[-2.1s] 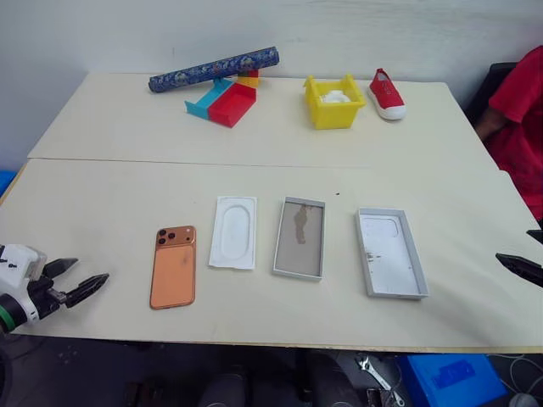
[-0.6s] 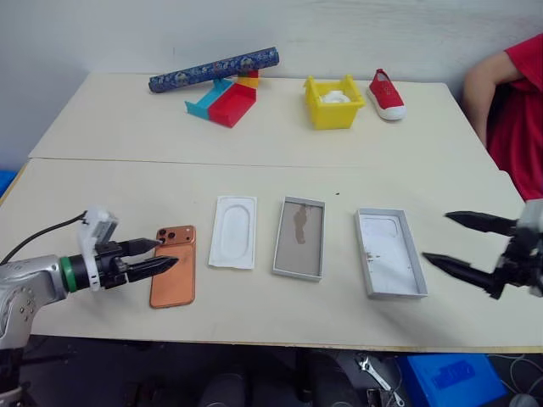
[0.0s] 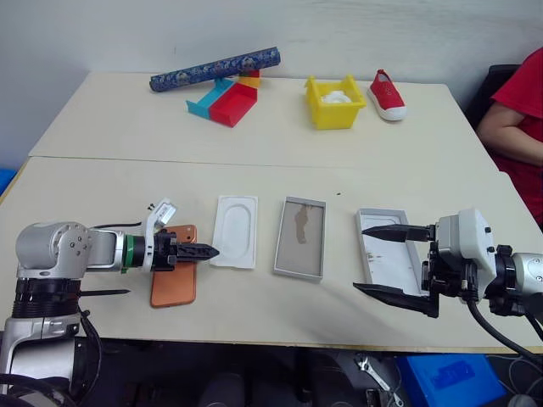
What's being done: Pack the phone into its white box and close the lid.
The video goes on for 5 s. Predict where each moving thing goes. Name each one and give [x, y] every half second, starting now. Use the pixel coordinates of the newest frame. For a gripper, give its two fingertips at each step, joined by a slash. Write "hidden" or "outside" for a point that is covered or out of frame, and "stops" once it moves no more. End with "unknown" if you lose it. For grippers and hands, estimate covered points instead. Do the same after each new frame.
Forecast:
orange smartphone: [174, 266] [177, 264] [182, 262] [182, 261] [179, 262] [177, 263] [178, 261] [179, 259] stops
white molded insert tray: [234, 232] [241, 230] [249, 228] [248, 226] [241, 221] [238, 219] [272, 231] [305, 242] [315, 242] [320, 248] [318, 251]
box base with gray interior: [300, 238] [304, 239] [307, 239] [306, 239] [304, 238] [305, 237] [310, 243] [316, 250] stops
left gripper: [220, 253]/[212, 250] [226, 251]/[220, 249] [232, 250]/[228, 249] [231, 246]/[228, 246] [221, 243]/[219, 242] [217, 241]/[215, 240] [250, 252]/[247, 251] [282, 263]/[280, 262] [296, 262]/[293, 262] [303, 265]/[297, 266] [308, 257]/[288, 265]
right gripper: [352, 284]/[361, 231] [351, 283]/[361, 231] [350, 282]/[361, 231] [341, 285]/[351, 236] [319, 295]/[326, 249] [297, 281]/[300, 262] [305, 289]/[306, 275] [323, 300]/[328, 275] [369, 294]/[384, 246] [370, 291]/[389, 244] [364, 293]/[383, 247]

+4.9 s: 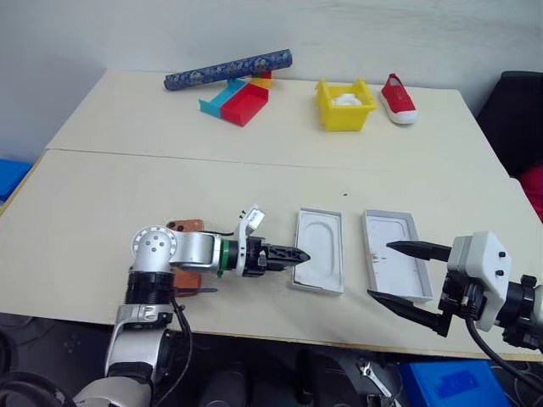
orange smartphone: [182, 258] [182, 258] [180, 259] [179, 260] [177, 261] [170, 264] [171, 264] [179, 263] [195, 261] [211, 259] [218, 258]
white molded insert tray: [318, 251] [319, 251] [319, 250] [318, 248] [315, 243] [308, 242] [311, 243] [315, 244] [318, 246] [320, 249] [321, 251]
box base with gray interior: [318, 252] [319, 252] [319, 252] [318, 249] [315, 245] [308, 244] [311, 245] [315, 246] [318, 248] [320, 251] [321, 252]
white box lid with phone picture: [397, 256] [397, 255] [397, 255] [396, 255] [393, 253] [385, 250] [388, 251] [392, 253] [395, 256] [397, 259] [399, 261]
left gripper: [311, 258]/[293, 266] [298, 259]/[283, 252] [286, 263]/[275, 235] [278, 268]/[270, 228] [282, 271]/[275, 232] [239, 258]/[229, 231] [172, 267]/[165, 256] [162, 275]/[157, 274] [186, 273]/[178, 273] [209, 271]/[199, 271] [218, 268]/[208, 271]
right gripper: [367, 291]/[386, 245] [347, 274]/[360, 242] [326, 251]/[331, 237] [310, 234]/[310, 231] [313, 259]/[313, 256] [290, 246]/[291, 243] [249, 251]/[249, 248] [228, 267]/[228, 265] [237, 261]/[237, 258] [246, 254]/[246, 252] [245, 256]/[245, 253]

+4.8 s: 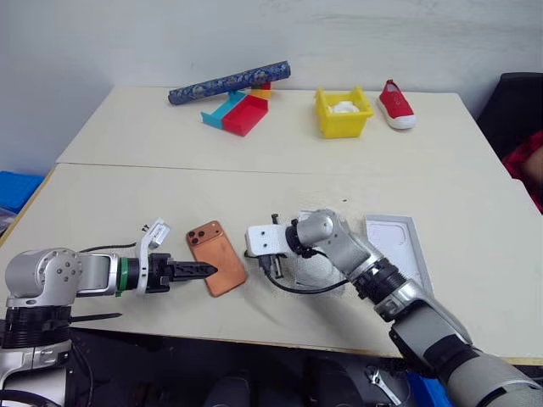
orange smartphone: [217, 259] [220, 257] [223, 256] [208, 262] [214, 260] [214, 259] [214, 254] [235, 246] [290, 242] [328, 245] [330, 248]
white molded insert tray: [320, 250] [323, 251] [326, 252] [312, 251] [320, 253] [322, 254] [323, 253] [326, 253] [330, 254] stops
box base with gray interior: [320, 252] [323, 253] [326, 254] [312, 252] [320, 255] [322, 255] [323, 254] [326, 255] [329, 256] stops
white box lid with phone picture: [398, 260] [401, 261] [404, 263] [389, 258] [399, 262] [401, 264] [402, 264] [405, 266] [408, 268] [409, 266] [414, 268]
left gripper: [218, 270]/[208, 270] [219, 265]/[209, 271] [220, 261]/[210, 271] [196, 279]/[189, 282] [215, 277]/[207, 277] [225, 271]/[214, 278] [225, 274]/[218, 279] [242, 276]/[237, 278] [292, 275]/[286, 277] [331, 275]/[325, 276] [341, 276]/[329, 278]
right gripper: [244, 255]/[244, 253] [245, 256]/[245, 253] [246, 257]/[246, 254] [236, 261]/[236, 258] [237, 266]/[237, 264] [235, 269]/[235, 267] [237, 260]/[238, 258] [280, 265]/[285, 247] [349, 280]/[366, 240] [361, 276]/[388, 238] [362, 273]/[390, 236]

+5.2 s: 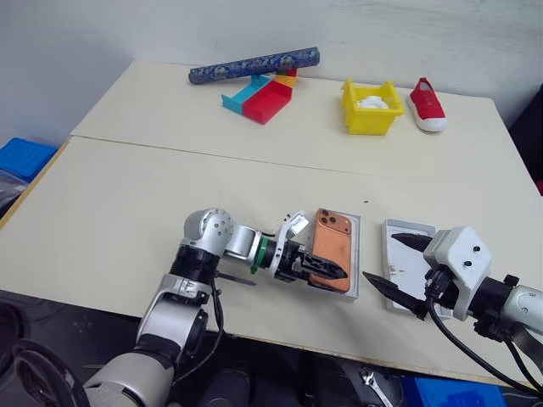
box base with gray interior: [334, 254] [334, 255] [331, 254] [328, 253] [328, 253] [326, 253] [324, 252] [323, 252] [324, 252] [326, 252] [328, 253]
white box lid with phone picture: [414, 268] [414, 268] [411, 266] [407, 264] [387, 255] [353, 238] [318, 221] [296, 223] [291, 225] [299, 230] [317, 242]
left gripper: [348, 276]/[330, 279] [348, 282]/[333, 283] [342, 288]/[334, 286] [293, 262]/[288, 238] [277, 253]/[273, 219] [271, 255]/[267, 219] [264, 257]/[261, 218] [266, 249]/[263, 221] [274, 238]/[272, 225] [289, 230]/[288, 227] [297, 228]/[296, 226]
right gripper: [362, 272]/[390, 236] [361, 268]/[391, 231] [358, 269]/[388, 233] [364, 262]/[398, 240] [352, 247]/[382, 237] [329, 228]/[348, 225] [307, 209]/[313, 214] [287, 209]/[291, 214] [279, 213]/[285, 219] [293, 226]/[302, 231] [332, 284]/[343, 278]

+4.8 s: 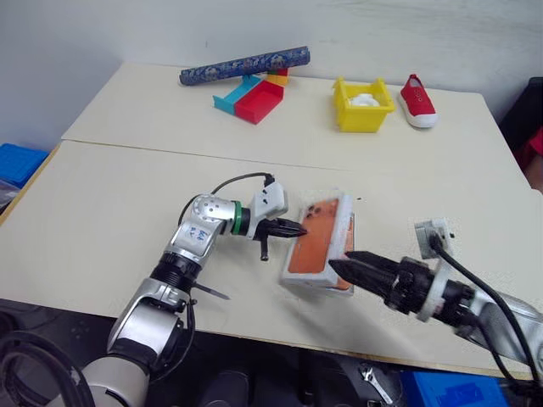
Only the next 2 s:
white box lid with phone picture: [318, 240] [316, 245] [337, 249] [342, 250] [343, 252]
left gripper: [307, 232]/[306, 230] [281, 222]/[280, 220] [310, 252]/[309, 249] [306, 250]/[305, 248] [334, 242]/[333, 239]
right gripper: [328, 261]/[345, 254] [339, 317]/[339, 315] [332, 319]/[333, 316] [333, 302]/[334, 299] [344, 274]/[346, 271]

